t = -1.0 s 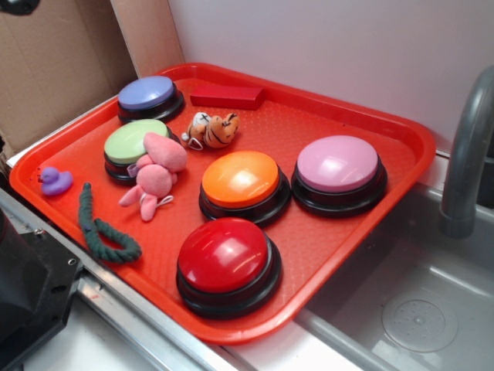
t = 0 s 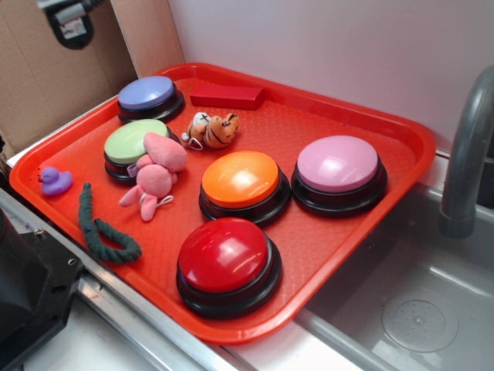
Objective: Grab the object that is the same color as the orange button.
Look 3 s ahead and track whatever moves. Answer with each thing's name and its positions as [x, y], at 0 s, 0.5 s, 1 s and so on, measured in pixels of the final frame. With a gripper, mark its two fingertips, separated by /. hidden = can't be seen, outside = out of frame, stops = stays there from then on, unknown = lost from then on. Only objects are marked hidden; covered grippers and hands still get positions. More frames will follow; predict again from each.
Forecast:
orange plush tiger: [211, 131] [211, 131] [211, 131] [210, 131] [203, 112] [195, 89] [190, 75]
robot's right gripper: [79, 19]/[94, 45] [152, 32]/[155, 71] [208, 80]/[207, 119] [214, 116]/[213, 149] [213, 130]/[212, 152] [198, 126]/[202, 143] [161, 71]/[176, 82]

